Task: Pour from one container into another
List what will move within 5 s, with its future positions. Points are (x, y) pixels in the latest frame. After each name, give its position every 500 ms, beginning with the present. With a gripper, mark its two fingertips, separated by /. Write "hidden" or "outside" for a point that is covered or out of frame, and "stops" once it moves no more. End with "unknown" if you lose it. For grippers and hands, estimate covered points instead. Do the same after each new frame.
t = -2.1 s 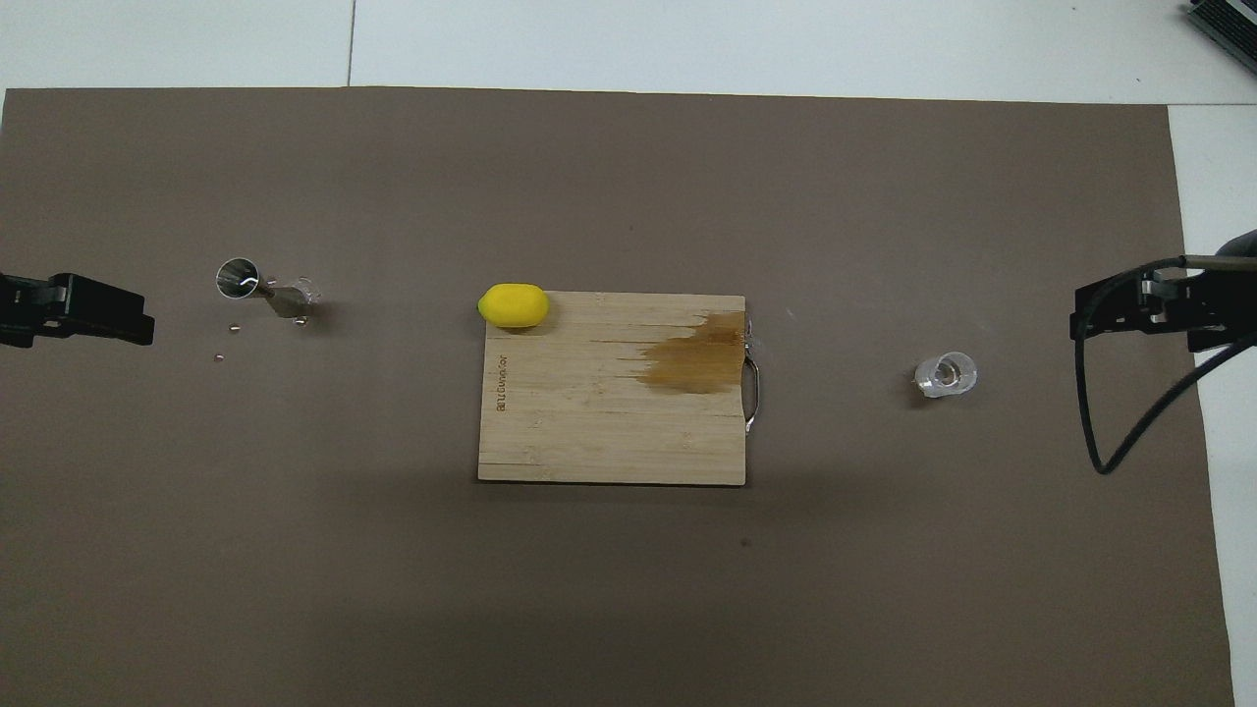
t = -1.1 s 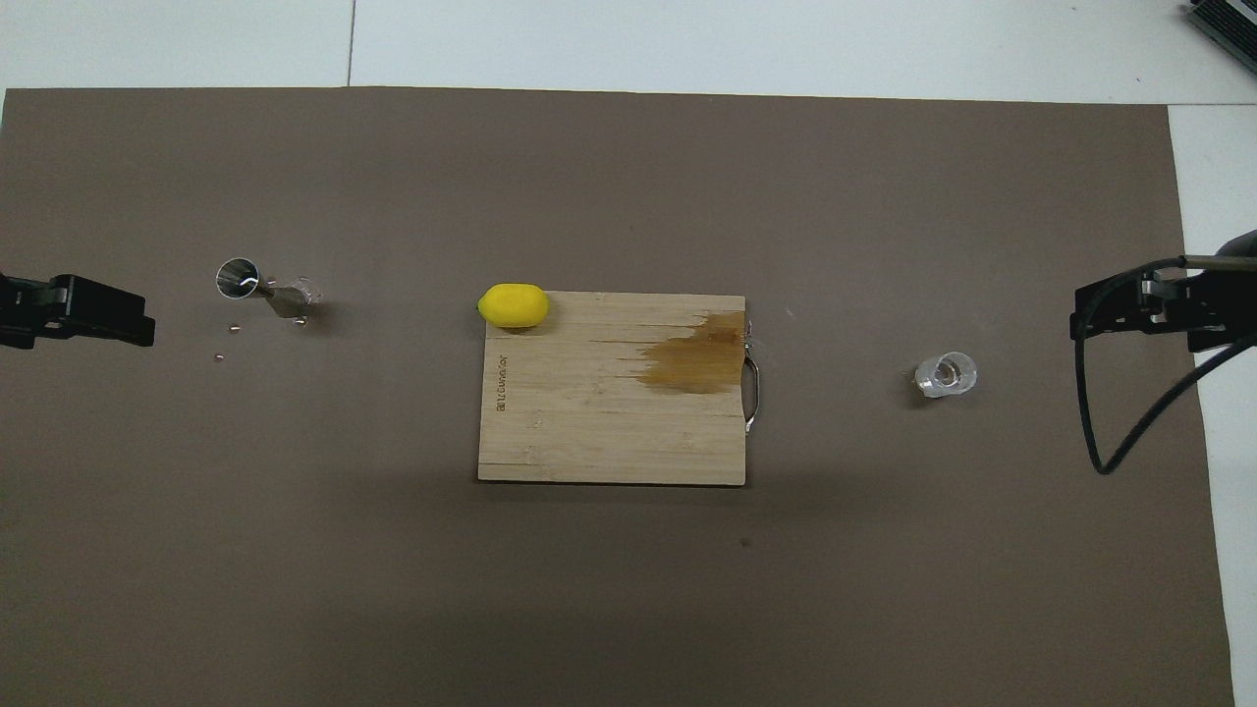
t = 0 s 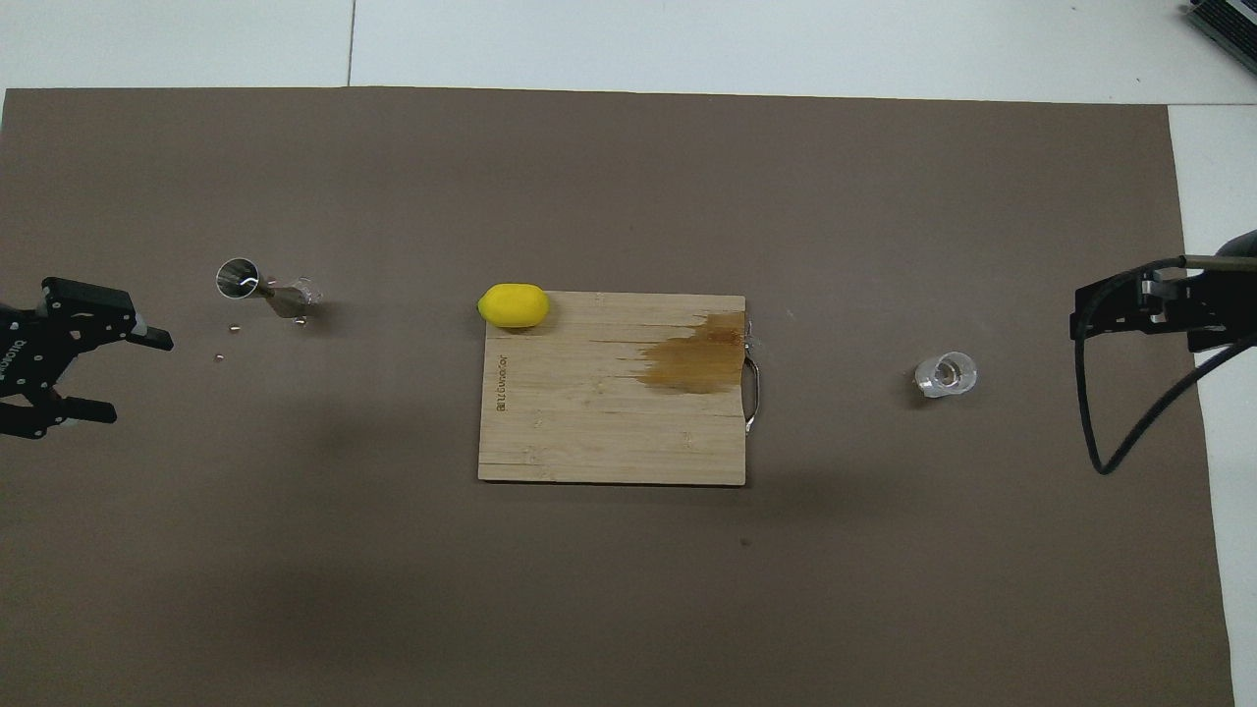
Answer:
robot's left gripper: (161, 344)/(106, 410) (154, 291)/(160, 379) (152, 279)/(194, 344) (179, 281)/(222, 331) (211, 265)/(255, 311) (221, 266)/(256, 303) (226, 268)/(260, 304) (223, 262)/(258, 296) (224, 258)/(258, 291) (230, 260)/(257, 286) (265, 239)/(288, 270)

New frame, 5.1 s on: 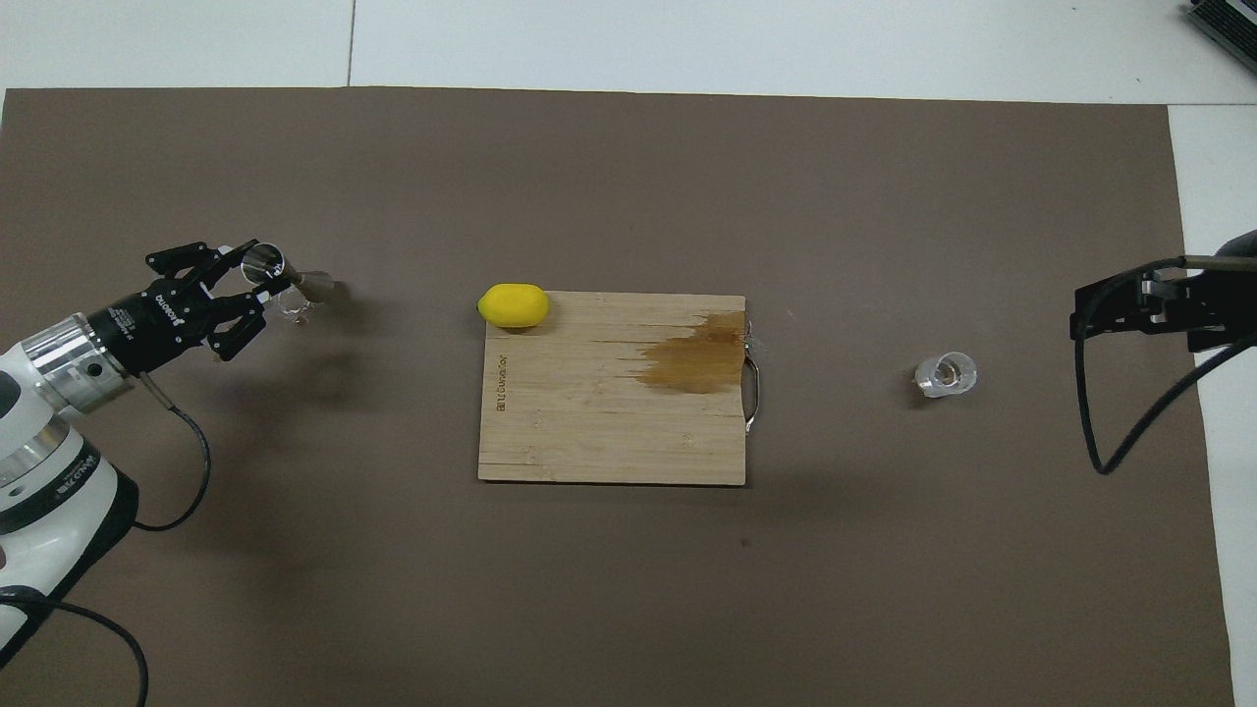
metal jigger: (287, 277) (500, 267) (641, 307) (680, 322) (689, 333) (690, 340) stops
robot's left gripper: (290, 228)/(312, 261) (479, 229)/(497, 267) (632, 274)/(653, 311) (677, 293)/(696, 330) (687, 306)/(704, 343) (686, 308)/(702, 345) (670, 294)/(700, 362) (671, 275)/(703, 348) (528, 189)/(556, 273) (431, 132)/(444, 218) (358, 125)/(332, 206)
robot's right gripper: (1190, 337)/(1079, 327) (1191, 337)/(1079, 327) (1202, 343)/(1089, 323) (1152, 364)/(1068, 297) (1068, 372)/(1026, 295) (1014, 375)/(987, 305) (998, 402)/(976, 334) (974, 405)/(956, 340) (962, 404)/(944, 339) (952, 409)/(936, 346) (936, 395)/(928, 355)

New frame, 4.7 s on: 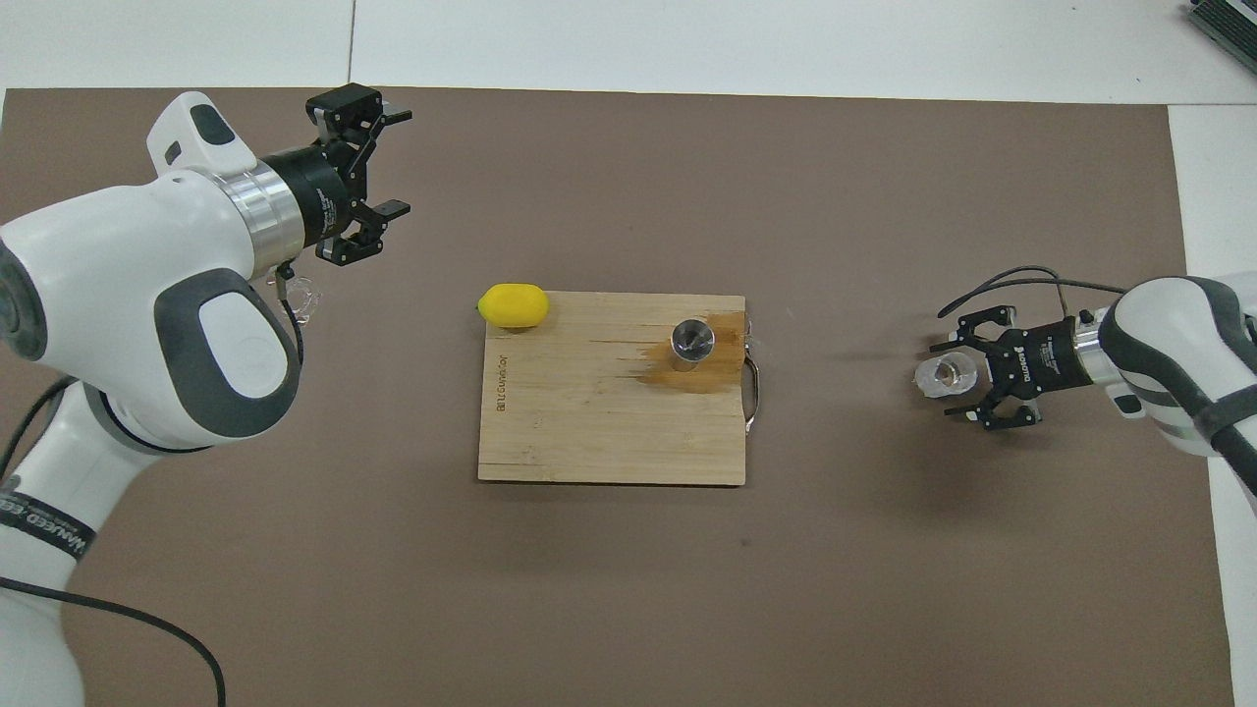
clear shot glass: (947, 375) (941, 373) (931, 352) (875, 329) (820, 316) (770, 315) hidden hidden hidden hidden hidden
robot's left gripper: (398, 110)/(400, 197) (347, 165)/(298, 231) (263, 289)/(174, 305) (195, 356)/(92, 356) (148, 352)/(39, 355) (154, 351)/(44, 348) stops
robot's right gripper: (948, 408)/(934, 349) (931, 392)/(925, 356) (922, 373)/(918, 335) (851, 350)/(849, 309) (791, 340)/(790, 297) (769, 335)/(767, 292) (746, 340)/(740, 298) (735, 346)/(724, 305) (742, 338)/(727, 298) stops

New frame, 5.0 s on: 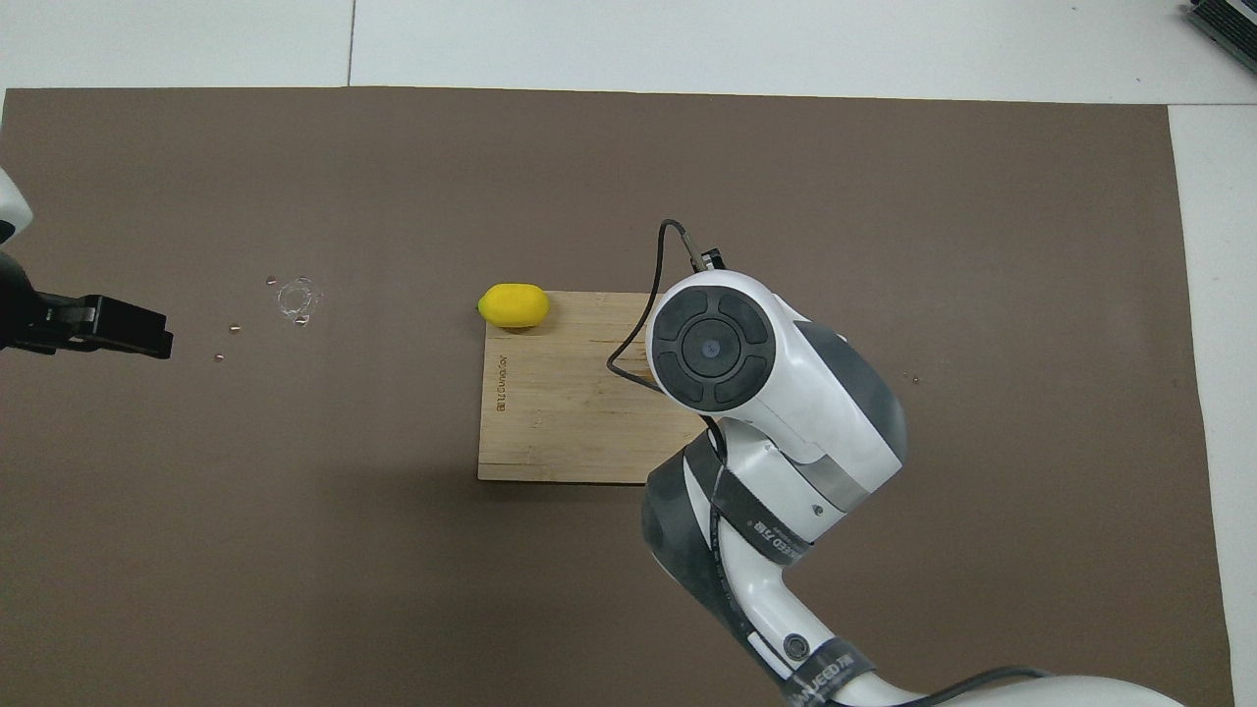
clear shot glass: hidden hidden hidden hidden (782, 306) (854, 309) (918, 330) (959, 354) (964, 367) stops
robot's right gripper: (743, 336)/(727, 296) (738, 340)/(724, 298) (732, 346)/(719, 304) (744, 340)/(738, 297) (784, 331)/(783, 289) (851, 333)/(850, 294) (916, 356)/(916, 317) (947, 373)/(946, 335) (951, 384)/(949, 348) (948, 391)/(945, 354) (960, 407)/(955, 339)

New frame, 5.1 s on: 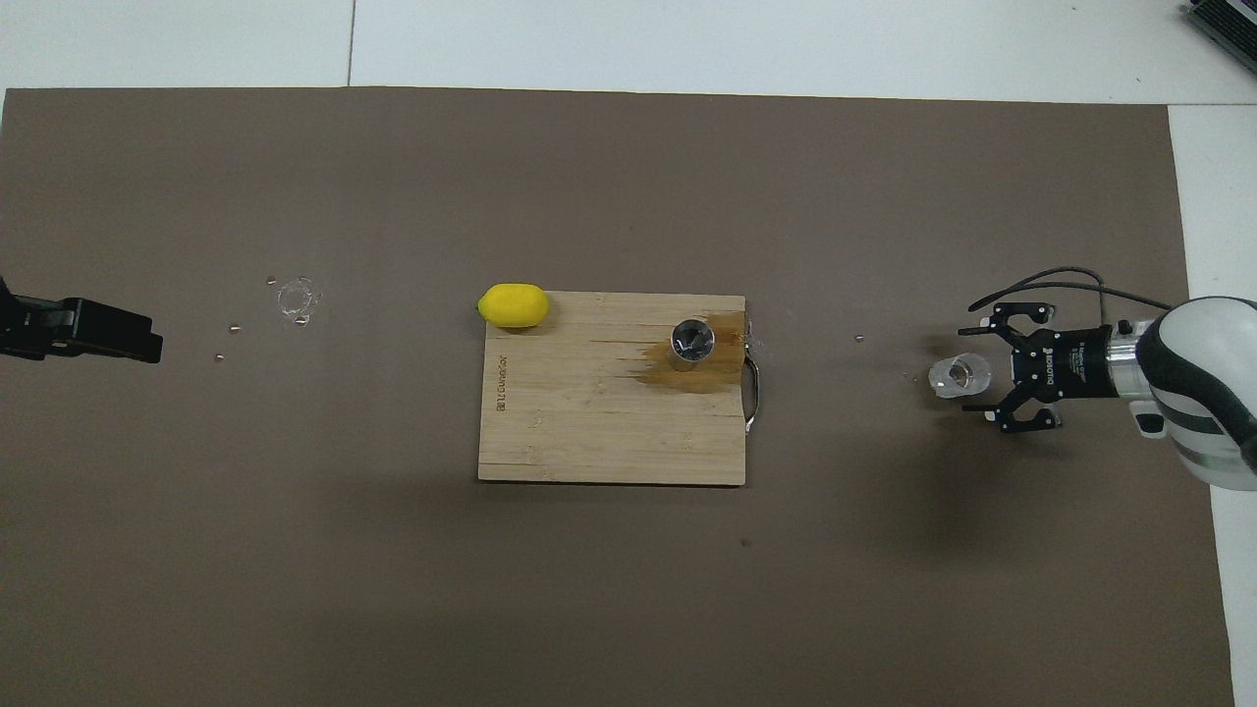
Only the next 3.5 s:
robot's right gripper: (964, 403)/(960, 335) (954, 400)/(936, 331) (953, 402)/(891, 367) (1045, 359)/(964, 338) (1201, 328)/(1094, 310) (1203, 352)/(1093, 341) (1198, 355)/(1088, 345) (1198, 343)/(1088, 333)

